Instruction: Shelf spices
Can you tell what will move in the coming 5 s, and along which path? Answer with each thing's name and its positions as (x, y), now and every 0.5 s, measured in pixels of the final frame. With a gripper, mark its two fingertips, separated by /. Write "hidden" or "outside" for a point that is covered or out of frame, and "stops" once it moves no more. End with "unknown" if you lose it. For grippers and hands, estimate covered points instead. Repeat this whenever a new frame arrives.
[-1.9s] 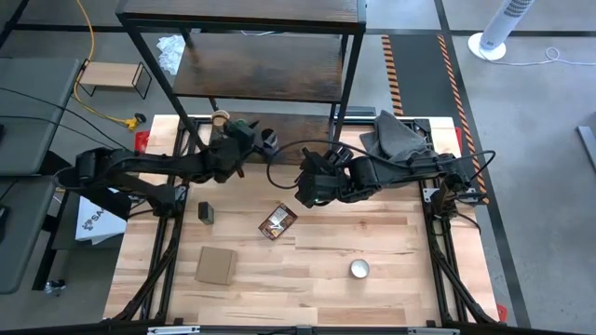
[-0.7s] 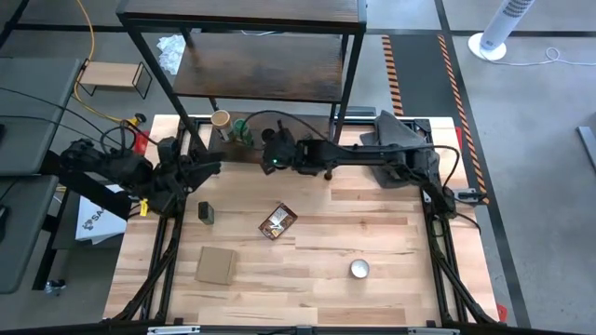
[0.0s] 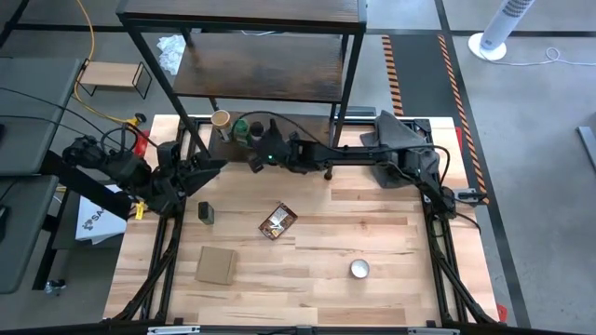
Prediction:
dark green spice tin: (206, 213) (206, 213) (206, 213) (206, 213) hidden hidden hidden hidden hidden hidden (276, 161)
robot's left gripper: (227, 162)/(219, 172) (234, 176)/(225, 187) (252, 195)/(256, 205) (216, 219)/(230, 220) (186, 206)/(205, 206) (191, 209)/(211, 207) (190, 208)/(210, 205) (195, 215)/(214, 211) (200, 211)/(213, 208) (238, 200)/(244, 199) (272, 133)/(278, 134)
robot's right gripper: (261, 145)/(261, 145) (276, 160)/(276, 160) (312, 176)/(312, 176) (318, 178)/(318, 178) (315, 173)/(315, 173) (312, 170)/(312, 170) (312, 172)/(312, 172) (312, 172)/(312, 172) (312, 172)/(312, 172) (324, 174)/(324, 174) (336, 169)/(336, 169)

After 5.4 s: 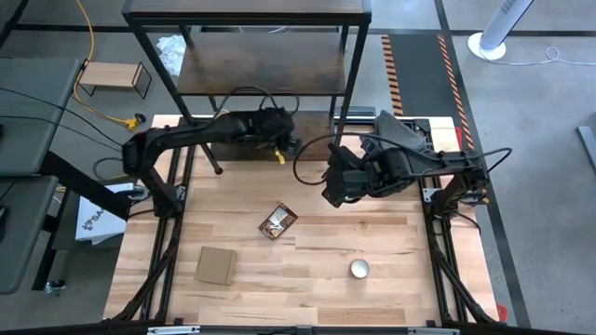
robot's left gripper: (278, 136)/(284, 138) (279, 128)/(289, 130) (280, 121)/(289, 125) (246, 170)/(247, 170) (230, 212)/(230, 212) (234, 219)/(234, 219) (253, 229)/(254, 229) (256, 229)/(256, 239) (266, 221)/(261, 238) (272, 214)/(266, 229) (273, 217)/(273, 217)
robot's right gripper: (336, 168)/(336, 168) (336, 168)/(336, 168) (336, 166)/(336, 166) (333, 169)/(333, 169) (326, 188)/(326, 188) (288, 219)/(288, 217) (320, 216)/(321, 202) (339, 214)/(342, 199) (367, 218)/(377, 210) (369, 218)/(379, 210) (364, 217)/(374, 209)

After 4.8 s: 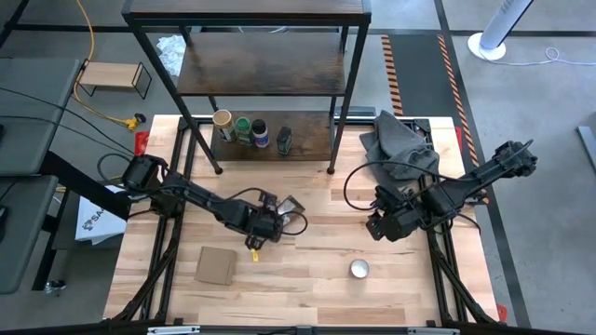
orange spice packet: (284, 213) (290, 221) (280, 186) (290, 190) (299, 191) (309, 194) (316, 197) hidden hidden hidden hidden
robot's left gripper: (272, 217)/(271, 220) (278, 221)/(278, 221) (263, 195)/(263, 195) (269, 201)/(269, 201) (281, 198)/(281, 198) (277, 190)/(277, 192) (236, 177)/(240, 182) (236, 194)/(240, 199) (235, 204)/(237, 211) stops
robot's right gripper: (368, 218)/(378, 209) (342, 215)/(350, 206) (315, 193)/(317, 183) (310, 186)/(311, 174) (313, 196)/(310, 184) (314, 194)/(314, 193) (306, 196)/(306, 196) (296, 158)/(296, 158) (306, 147)/(306, 147) (304, 145)/(306, 144) (302, 143)/(311, 138)

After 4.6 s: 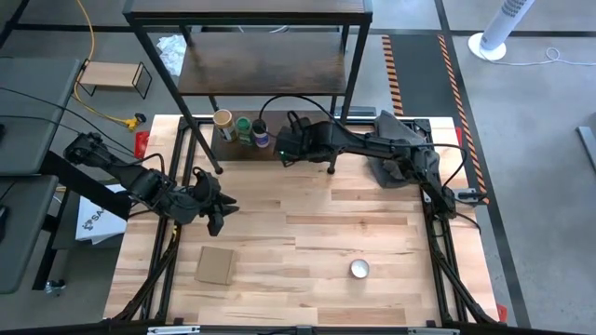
robot's left gripper: (236, 202)/(239, 208) (236, 200)/(239, 206) (236, 198)/(239, 204) (236, 195)/(239, 201) (241, 194)/(244, 200) (248, 196)/(250, 201) (266, 185)/(266, 188) (267, 191)/(267, 191) (261, 203)/(261, 203) (260, 202)/(260, 202) (247, 192)/(247, 192)
robot's right gripper: (304, 145)/(307, 143) (301, 141)/(311, 136) (300, 138)/(309, 132) (295, 130)/(304, 124) (282, 151)/(288, 141) (340, 186)/(348, 178) (320, 191)/(324, 186) (339, 181)/(339, 181) (341, 185)/(341, 185) (343, 185)/(343, 185) (360, 179)/(360, 179)

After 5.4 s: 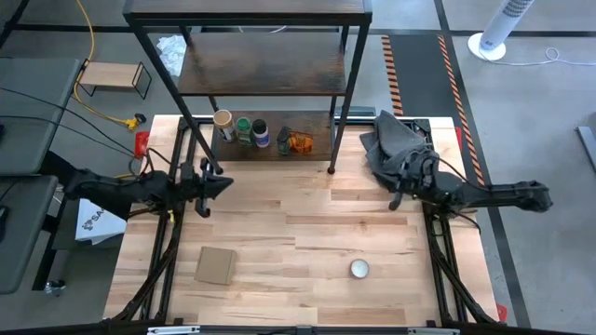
robot's left gripper: (233, 181)/(233, 181) (234, 187)/(234, 187) (234, 187)/(234, 187) (234, 187)/(234, 187) (239, 192)/(239, 192) stops
robot's right gripper: (372, 173)/(372, 173) (380, 169)/(380, 169) (377, 174)/(377, 174) (376, 192)/(376, 192) (376, 173)/(376, 173) (378, 171)/(378, 171) (374, 188)/(374, 188) stops

